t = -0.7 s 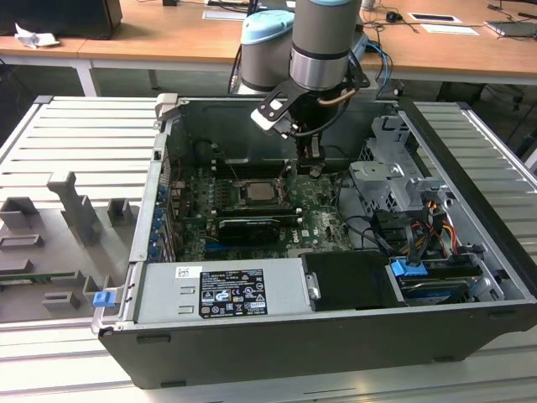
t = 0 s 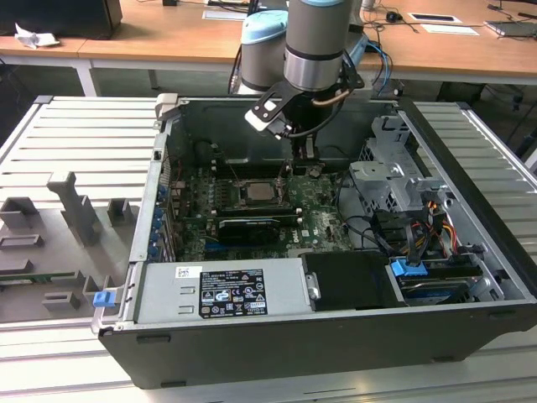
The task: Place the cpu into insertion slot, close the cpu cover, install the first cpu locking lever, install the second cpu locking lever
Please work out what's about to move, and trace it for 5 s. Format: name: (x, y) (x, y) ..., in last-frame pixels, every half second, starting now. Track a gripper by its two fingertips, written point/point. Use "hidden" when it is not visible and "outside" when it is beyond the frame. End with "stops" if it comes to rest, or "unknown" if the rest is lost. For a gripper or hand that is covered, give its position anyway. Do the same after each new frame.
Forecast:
metal CPU socket cover: (284, 175) (282, 174) (278, 176) (272, 182) (265, 189) (261, 192) stops
gripper: (298, 176)/(298, 176) (295, 177)/(295, 176) (292, 177)/(292, 177) (291, 178)/(291, 177) (289, 178)/(289, 178) (287, 179)/(287, 179) (285, 182)/(285, 182) (280, 182)/(280, 182) (274, 183)/(274, 183) (269, 184)/(269, 184) (265, 184)/(265, 184)

